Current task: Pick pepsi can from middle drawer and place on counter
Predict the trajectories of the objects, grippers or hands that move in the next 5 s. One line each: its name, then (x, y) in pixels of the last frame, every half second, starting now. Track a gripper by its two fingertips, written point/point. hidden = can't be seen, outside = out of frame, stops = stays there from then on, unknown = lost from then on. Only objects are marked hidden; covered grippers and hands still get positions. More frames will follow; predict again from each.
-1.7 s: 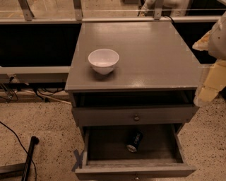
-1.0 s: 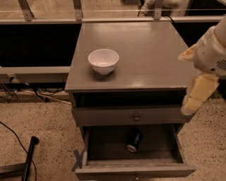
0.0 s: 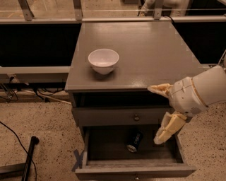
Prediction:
robot gripper: (157, 142)/(148, 88) (156, 156)/(163, 106) (152, 169)/(171, 126) (148, 176)/(172, 141) (144, 169)/(167, 145) (140, 159)/(158, 157) (139, 155)/(152, 157) (137, 151)/(147, 155) (135, 146)/(143, 152) (133, 142)/(139, 150) (129, 140)/(136, 148)

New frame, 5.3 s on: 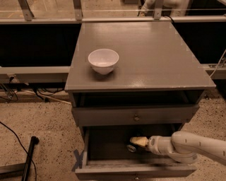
blue pepsi can: (135, 141) (135, 141) (135, 141) (134, 141) (134, 141) (134, 141) (133, 141) (133, 141) (132, 140) (133, 141) (143, 146)
robot gripper: (131, 140)/(137, 149) (130, 138)/(136, 147) (129, 137)/(135, 145) (128, 137)/(134, 145) (127, 139)/(133, 145) (127, 140)/(132, 144) (127, 140)/(131, 144) (127, 141)/(131, 144) (127, 140)/(130, 143) (129, 141)/(133, 145) (139, 148)/(141, 151)

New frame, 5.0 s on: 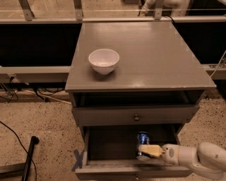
blue pepsi can: (143, 146) (158, 152) (163, 154) (163, 148) (167, 132) (173, 111) (174, 103) (178, 85) (177, 66) (174, 55) (170, 61)
robot gripper: (139, 148)/(141, 151) (156, 153)/(156, 156) (161, 155)/(161, 158) (162, 151)/(162, 154) (165, 135)/(165, 139) (171, 114)/(170, 119) (172, 106)/(171, 112) (175, 88)/(174, 93) (173, 68)/(176, 74) (169, 55)/(177, 61) (165, 60)/(174, 65)

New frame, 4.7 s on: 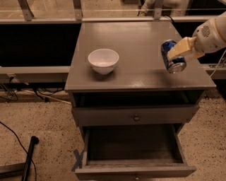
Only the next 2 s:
blue pepsi can: (173, 57) (169, 63) (166, 66) (163, 66) (162, 68)
robot gripper: (168, 56)/(176, 62) (164, 62)/(173, 67) (160, 64)/(171, 69) (157, 63)/(171, 69) (150, 61)/(177, 70)

